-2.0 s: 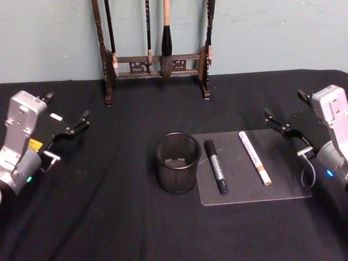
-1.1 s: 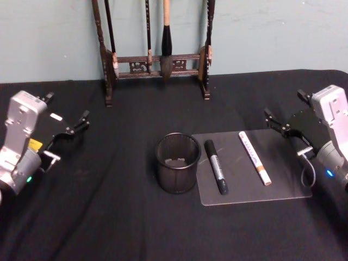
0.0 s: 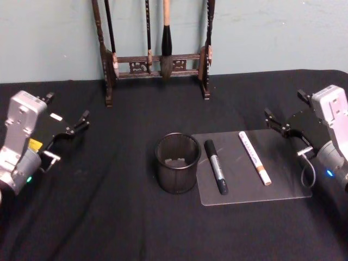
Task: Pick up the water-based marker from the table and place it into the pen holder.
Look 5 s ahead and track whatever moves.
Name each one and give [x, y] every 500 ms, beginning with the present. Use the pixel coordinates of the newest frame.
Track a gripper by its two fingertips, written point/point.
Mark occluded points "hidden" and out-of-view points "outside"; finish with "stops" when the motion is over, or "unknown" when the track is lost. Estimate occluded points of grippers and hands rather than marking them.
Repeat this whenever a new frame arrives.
right gripper: [266, 111]/[299, 92] [260, 115]/[292, 98] [243, 136]/[271, 119] [237, 146]/[265, 129] [235, 153]/[263, 136] [233, 154]/[261, 138] [231, 156]/[259, 139] [231, 156]/[259, 139] [231, 155]/[259, 139] [231, 156]/[259, 140] [234, 155]/[257, 142]

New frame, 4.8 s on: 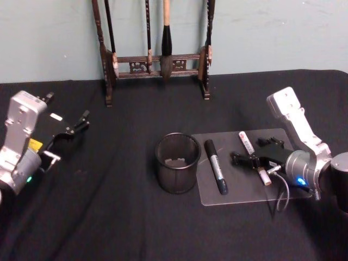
white marker: [255, 158] [255, 158] [255, 158] [254, 144] [237, 116] [207, 113] [180, 117] [172, 121] [166, 127] [169, 137] [171, 147]
right gripper: [232, 156]/[259, 141] [237, 152]/[255, 144] [242, 150]/[252, 145] [243, 136]/[250, 133] [229, 106]/[237, 100] [200, 102]/[208, 96] [172, 106]/[180, 100] [164, 110]/[172, 104] [157, 114]/[166, 107] [153, 116]/[169, 105] [149, 119]/[172, 102]

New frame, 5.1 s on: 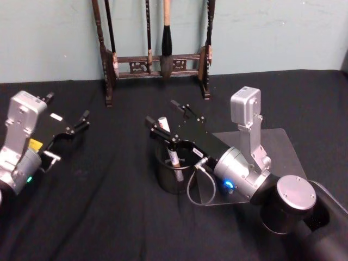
right gripper: [148, 119]/[173, 102] [187, 96]/[218, 83] [213, 100]/[246, 87] [213, 134]/[243, 119] [205, 145]/[233, 130] [200, 153]/[227, 135] [200, 158]/[226, 139] [198, 160]/[225, 142] [198, 160]/[225, 142] [199, 159]/[224, 142] [204, 155]/[219, 145]

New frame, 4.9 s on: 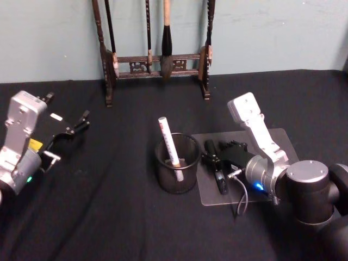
black marker: [216, 167] [222, 165] [222, 141] [222, 118] [207, 117] [191, 125] [183, 129] [178, 130] [175, 129] [173, 129] [172, 131]
right gripper: [203, 156]/[220, 145] [207, 151]/[216, 146] [211, 126]/[219, 120] [214, 100]/[223, 94] [199, 97]/[208, 90] [181, 105]/[191, 98] [172, 109]/[182, 102] [167, 111]/[177, 103] [164, 110]/[174, 103] [161, 110]/[171, 103] [160, 111]/[170, 104]

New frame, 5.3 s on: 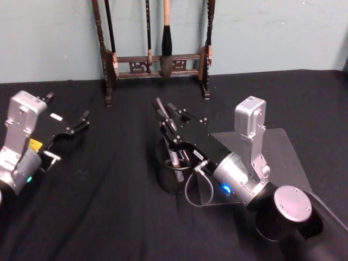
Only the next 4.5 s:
black marker: [172, 132] [184, 153] stops
right gripper: [160, 113]/[170, 105] [154, 114]/[173, 102] [159, 102]/[184, 89] [164, 90]/[196, 76] [221, 78]/[256, 68] [236, 110]/[269, 97] stops

